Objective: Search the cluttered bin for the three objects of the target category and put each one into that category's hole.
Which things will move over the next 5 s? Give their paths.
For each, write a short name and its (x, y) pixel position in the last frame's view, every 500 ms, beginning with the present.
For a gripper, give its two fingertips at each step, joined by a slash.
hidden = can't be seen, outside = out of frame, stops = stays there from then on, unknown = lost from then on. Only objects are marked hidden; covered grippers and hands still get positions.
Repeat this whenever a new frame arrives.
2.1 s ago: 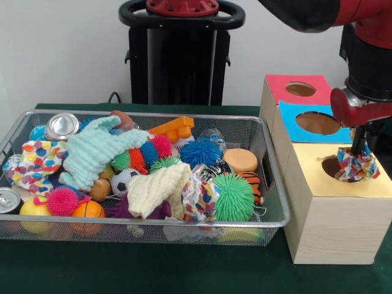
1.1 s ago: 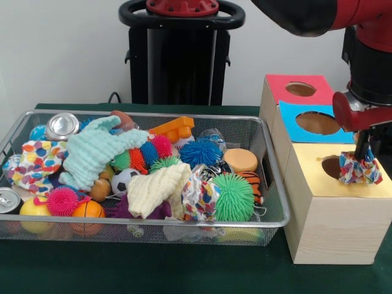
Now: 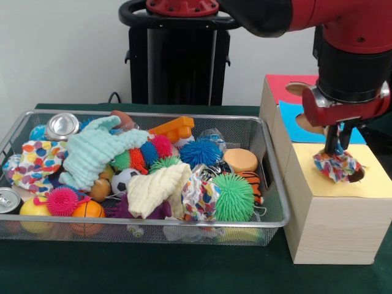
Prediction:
crumpled polka-dot paper: (337, 163) (327, 160) (342, 151) (358, 150) (362, 146) (359, 150) (354, 155) (356, 155) (355, 156) (353, 158) (353, 159)
gripper: (334, 152)/(334, 152) (322, 144)/(322, 144) (333, 142)/(333, 142) (359, 137)/(359, 137) (376, 132)/(355, 139) (372, 140)/(351, 147) (367, 149)/(344, 156) (368, 152)/(345, 159) (366, 154)/(343, 161) (359, 163)/(336, 170) (359, 163)/(336, 170)

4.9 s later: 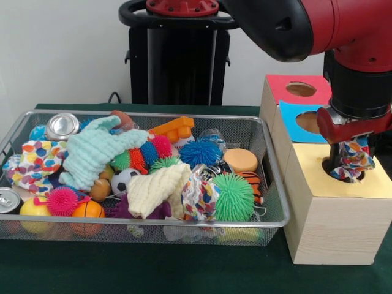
crumpled polka-dot paper: (353, 159) (353, 159) (350, 160) (342, 163) (342, 163) (340, 160) (334, 153) (316, 141) (318, 136) (321, 133) (324, 132)
gripper: (359, 163)/(336, 170) (359, 163)/(336, 170) (353, 166)/(334, 171) (335, 172)/(335, 172) (335, 171)/(334, 171) (348, 165)/(323, 171) (344, 159)/(319, 166) (327, 146)/(305, 151) (317, 144)/(317, 144) (319, 139)/(319, 139) (322, 139)/(322, 139)

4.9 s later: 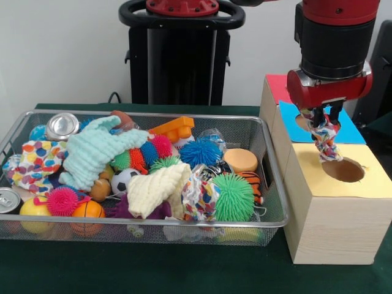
crumpled polka-dot paper: (323, 132) (328, 132) (337, 130) (341, 134) (343, 136) (347, 136) (364, 135) (375, 140) (374, 148) (370, 153) (366, 156)
gripper: (321, 139)/(321, 139) (327, 138)/(327, 138) (336, 137)/(336, 137) (340, 140)/(340, 140) (339, 142)/(339, 142) (346, 142)/(346, 142) (363, 140)/(363, 140) (381, 148)/(381, 148) (377, 157)/(377, 157) (368, 160)/(368, 160) (365, 162)/(365, 162)

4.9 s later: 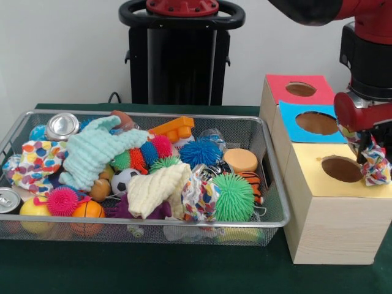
crumpled polka-dot paper: (369, 155) (355, 159) (343, 162) (336, 160) (331, 149) (327, 143) (328, 142) (332, 142) (337, 144) (341, 150) (343, 156)
gripper: (366, 162)/(366, 162) (354, 165)/(354, 165) (337, 168)/(337, 168) (332, 165)/(332, 165) (329, 153)/(329, 153) (322, 145)/(322, 145) (323, 147)/(323, 147) (330, 146)/(330, 146) (338, 147)/(338, 147) (342, 154)/(342, 154) (343, 161)/(343, 161)

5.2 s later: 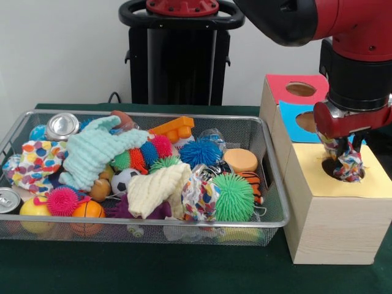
crumpled polka-dot paper: (344, 159) (343, 161) (343, 164) (343, 166) (342, 167) (342, 170) (341, 171) (337, 171) (333, 167) stops
gripper: (344, 164)/(344, 164) (344, 170)/(344, 170) (343, 176)/(343, 176) (342, 179)/(342, 179) (342, 182)/(342, 182) (343, 188)/(343, 188) (342, 192)/(342, 192) (335, 192)/(335, 192) (332, 180)/(332, 180) stops

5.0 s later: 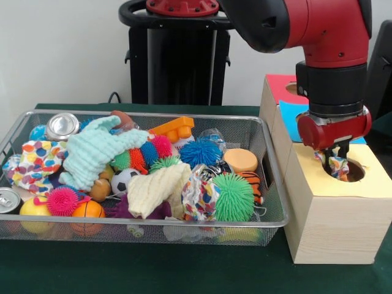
crumpled polka-dot paper: (334, 165) (339, 168) (344, 172) (345, 173) (345, 173) (344, 172) (341, 171) (339, 170) (338, 164) (337, 161) hidden
gripper: (334, 181)/(334, 181) (337, 185)/(332, 186) (347, 193)/(332, 197) (347, 195)/(331, 199) (346, 194)/(331, 198) (347, 185)/(329, 189) (348, 171)/(329, 175) (346, 170)/(327, 174) (346, 162)/(326, 166) (344, 160)/(325, 164) (330, 140)/(330, 140)

